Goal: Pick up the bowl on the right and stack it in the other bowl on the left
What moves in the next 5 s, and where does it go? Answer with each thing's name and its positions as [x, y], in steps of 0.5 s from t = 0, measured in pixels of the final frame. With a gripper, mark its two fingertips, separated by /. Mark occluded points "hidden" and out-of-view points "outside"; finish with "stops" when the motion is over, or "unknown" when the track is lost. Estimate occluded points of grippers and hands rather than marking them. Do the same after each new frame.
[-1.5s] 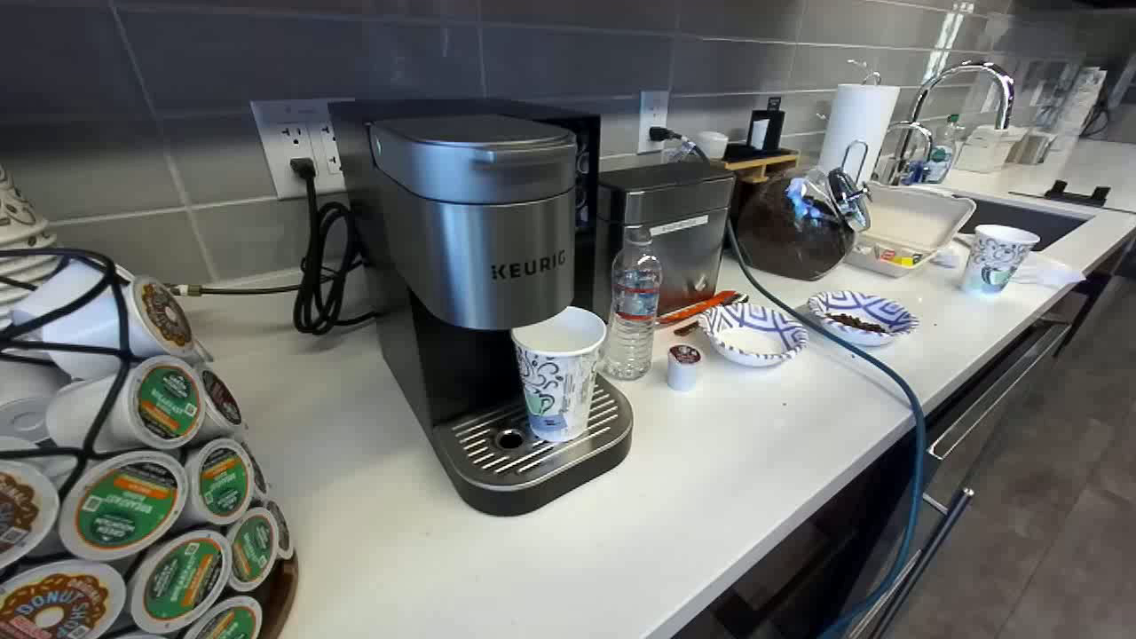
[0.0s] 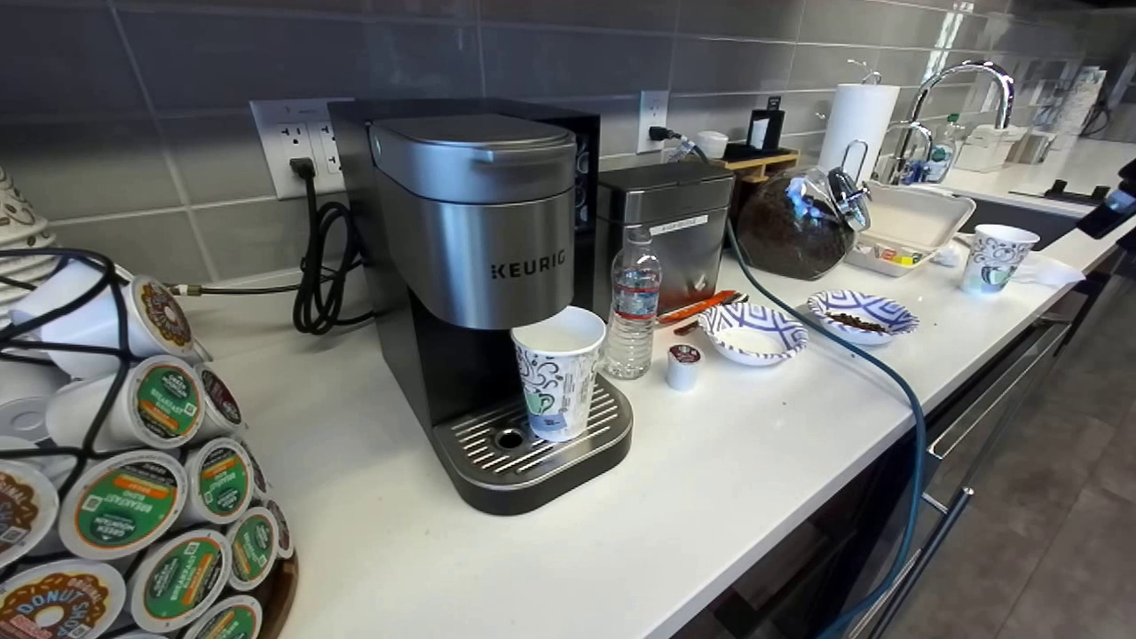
gripper: [1120, 251]/[1084, 238] [1054, 269]/[1005, 245] [1037, 275]/[987, 250] [1001, 285]/[953, 255] [962, 318]/[914, 293] [947, 322]/[900, 296] [937, 324]/[892, 298] [926, 325]/[882, 299] [899, 329]/[874, 314] [891, 316]/[890, 316] [887, 307]/[885, 306]

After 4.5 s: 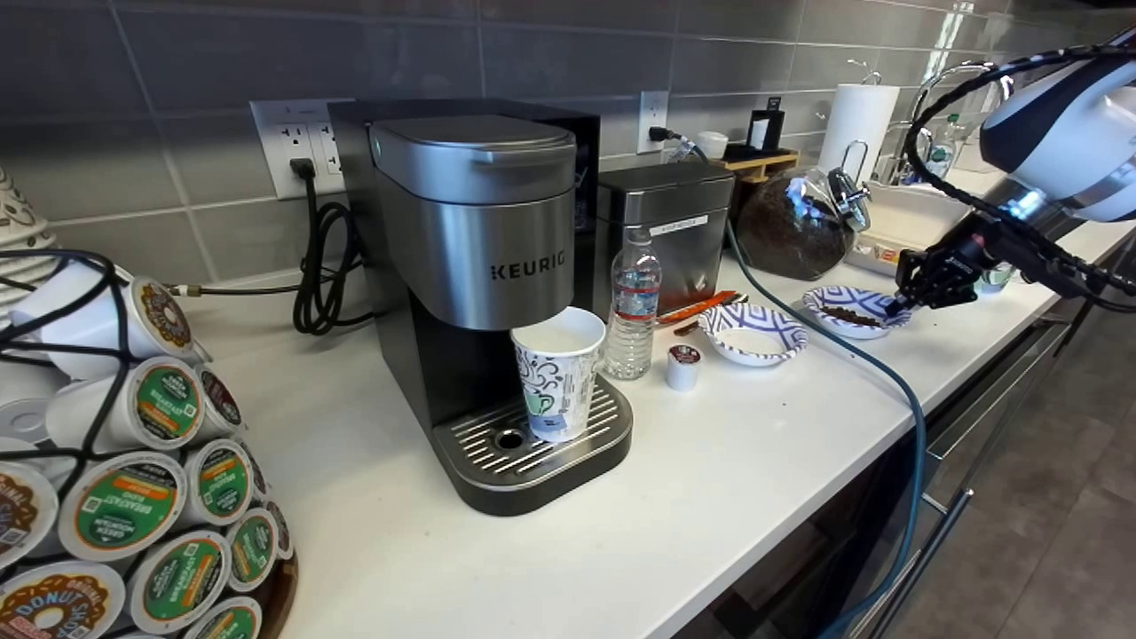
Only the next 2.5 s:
blue patterned paper bowl with coffee beans: [856, 312] [849, 302] [839, 291] [790, 301] [765, 319] [748, 334]
gripper: [891, 316]/[890, 315] [886, 305]/[885, 304] [881, 288]/[880, 287] [830, 301]/[828, 301] [806, 316]/[805, 315] [802, 323]/[787, 314]

